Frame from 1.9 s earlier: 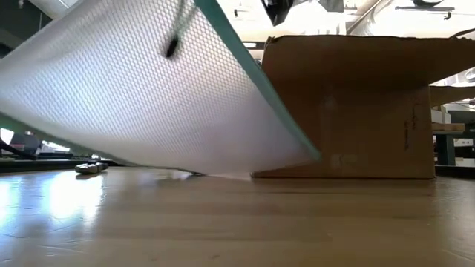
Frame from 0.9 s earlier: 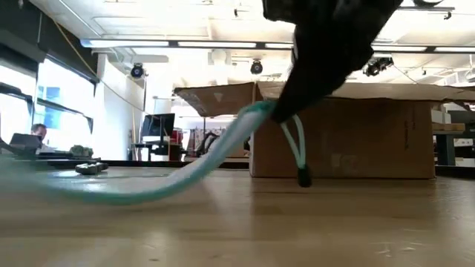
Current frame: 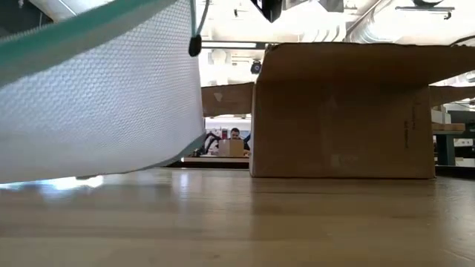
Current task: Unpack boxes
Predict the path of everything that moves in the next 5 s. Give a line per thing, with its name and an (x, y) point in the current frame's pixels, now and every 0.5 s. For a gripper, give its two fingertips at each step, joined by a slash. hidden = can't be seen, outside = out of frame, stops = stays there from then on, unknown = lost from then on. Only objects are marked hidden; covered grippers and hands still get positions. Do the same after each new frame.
white mesh pouch with teal zipper: (93, 93) (99, 101) (106, 107) (117, 113) (129, 122) (141, 130) (122, 108) (117, 86) (108, 85) (100, 93) (126, 89)
brown cardboard box: (342, 115) (342, 114) (342, 114) (342, 114) (342, 114) (342, 114) (342, 114) (342, 114) (342, 114) (342, 113) (339, 102)
robot's left gripper: outside (166, 25)/(178, 14) (153, 20)/(158, 11) (168, 62)/(174, 58) (59, 122)/(60, 122) (56, 189)/(56, 193) (69, 88)/(69, 88) outside outside (84, 23)/(84, 23) (112, 13)/(112, 13)
robot's right gripper: (186, 7)/(186, 7) (191, 12)/(191, 12) (204, 24)/(204, 24) (207, 26)/(207, 26) (251, 63)/(251, 63) (258, 57)/(258, 57) (259, 59)/(259, 59) outside outside (294, 112)/(298, 108) (288, 154)/(289, 151)

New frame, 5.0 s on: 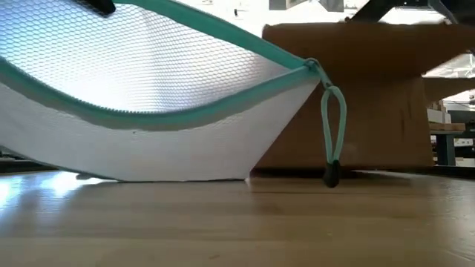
white mesh pouch with teal zipper: (126, 89) (130, 85) (134, 82) (134, 83) (134, 84) (134, 83) (125, 98) (121, 111) (122, 114) stops
brown cardboard box: (339, 102) (344, 106) (347, 109) (347, 109) (347, 109) (347, 109) (347, 109) (347, 109) (350, 106) (353, 104) (354, 104)
robot's left gripper: (112, 13)/(112, 13) (120, 9)/(120, 9) (122, 8)/(122, 8) (120, 9)/(120, 9) (119, 10)/(119, 10) (123, 7)/(123, 7) (111, 24)/(111, 24) (94, 42)/(94, 42) (104, 49)/(104, 49) (106, 52)/(106, 52) (106, 54)/(106, 54)
robot's right gripper: (288, 154)/(289, 151) (267, 41)/(267, 41) outside (182, 56)/(183, 57) (198, 93)/(202, 96) (278, 48)/(269, 61) (299, 137)/(301, 139) (290, 160)/(292, 157) (302, 150)/(300, 153) (291, 157)/(282, 157) (291, 175)/(284, 175)

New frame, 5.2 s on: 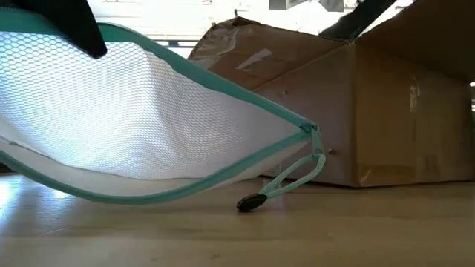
white mesh pouch with teal zipper: (125, 116) (121, 94) (103, 92) (45, 108) (42, 123) (45, 123) (27, 131) (26, 130) (36, 107) (46, 83) (54, 102)
small green and white carton: hidden hidden hidden (104, 178) (92, 180) (80, 177) (45, 177) (43, 177) hidden (69, 130) hidden
robot's left gripper: (104, 55)/(104, 55) (92, 23)/(92, 23) (101, 20)/(101, 20) (52, 9)/(52, 9) outside outside outside outside outside outside outside
robot's right gripper: (296, 164)/(292, 162) (304, 8)/(293, 33) outside (65, 109)/(116, 134) (158, 109)/(160, 116) (125, 211)/(129, 207) (83, 122)/(88, 123) (54, 179)/(56, 153) (41, 192)/(45, 177) (74, 11)/(74, 11) (150, 119)/(148, 117)

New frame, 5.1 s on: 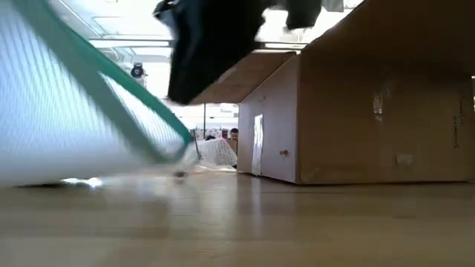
white mesh pouch with teal zipper: (56, 108) (63, 133) (65, 135) (66, 134) (67, 133) (72, 123) (78, 112) (81, 114) (71, 117) (55, 123) (41, 133)
small green and white carton: hidden (88, 177) (95, 175) (99, 174) (104, 174) (111, 174) (122, 175) (126, 176) (115, 176) (91, 174) (53, 175)
teal rounded case: hidden hidden hidden hidden hidden hidden hidden (59, 78) (41, 128) (37, 174) (6, 172)
robot's left gripper: (32, 14)/(32, 14) (68, 88)/(68, 88) (76, 89)/(76, 89) (86, 91)/(86, 91) (85, 89)/(85, 89) (61, 56)/(61, 56) (62, 17)/(62, 17) (64, 12)/(64, 12) (47, 11)/(47, 11) (11, 29)/(11, 29) outside
robot's right gripper: (180, 116)/(175, 113) (292, 9)/(279, 15) (319, 80)/(313, 83) (320, 159)/(308, 150) (319, 155)/(318, 153) (320, 43)/(318, 43) outside (146, 23)/(142, 23) (15, 151)/(22, 134) (121, 139)/(97, 118) (140, 167)/(145, 144)

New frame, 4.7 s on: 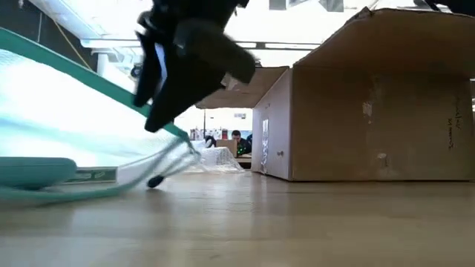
white mesh pouch with teal zipper: (52, 128) (33, 137) (33, 137) (40, 122) (59, 86) (70, 107) (103, 122) (111, 136) (123, 140) (129, 142) (132, 142)
small green and white carton: (83, 175) (33, 174) (33, 174) (32, 174) hidden hidden (206, 174) (183, 175) stops
teal rounded case: (15, 174) (0, 171) (0, 171) (16, 156) (60, 126) (59, 160) (102, 163) (106, 172) (115, 171) (121, 171) (124, 171)
robot's left gripper: outside outside outside outside outside (4, 44)/(4, 44) (56, 82)/(56, 82) (65, 86)/(65, 86) (97, 92)/(97, 92) (112, 98)/(112, 98) (110, 97)/(110, 97)
robot's right gripper: (152, 142)/(141, 118) (136, 170)/(141, 152) (114, 140)/(124, 126) (137, 161)/(139, 158) (157, 65)/(158, 65) (161, 148)/(160, 146) outside (308, 35)/(303, 42) (321, 134)/(322, 137) (304, 163)/(314, 168) (302, 162)/(310, 170)

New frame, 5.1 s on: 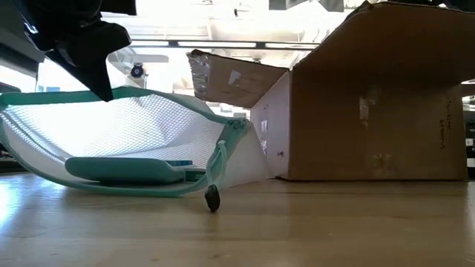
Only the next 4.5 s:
white mesh pouch with teal zipper: (132, 142) (132, 142) (132, 142) (132, 142) (131, 142) (132, 136) (133, 130) (135, 122) (141, 122) (134, 119)
brown cardboard box: (353, 104) (351, 103) (349, 102) (347, 101) (345, 100) (345, 100) (345, 100) (345, 100) (344, 102) (341, 103)
small green and white carton: (184, 175) (184, 175) (184, 175) (184, 175) (183, 175) (198, 176) (212, 178) (226, 179) (229, 179) (219, 177)
teal rounded case: (125, 171) (125, 171) (125, 171) (124, 171) (123, 171) (126, 172) (128, 173) (132, 174) (140, 174) (151, 173)
flat glossy black package: hidden hidden hidden hidden hidden hidden hidden (197, 1) (156, 83) (121, 89)
robot's left gripper: (110, 97)/(110, 97) (111, 97)/(111, 97) (111, 97)/(111, 97) (111, 97)/(111, 97) (110, 98)/(110, 98) (108, 99)/(108, 99) (81, 95)/(81, 95) (101, 53)/(101, 53) (114, 48)/(114, 48) (114, 38)/(114, 38)
robot's right gripper: (304, 165)/(313, 171) (290, 148)/(295, 164) (294, 139)/(295, 155) (284, 145)/(284, 153) (292, 129)/(292, 129) (295, 48)/(295, 48) outside outside (155, 37)/(155, 37) (124, 74)/(124, 74)

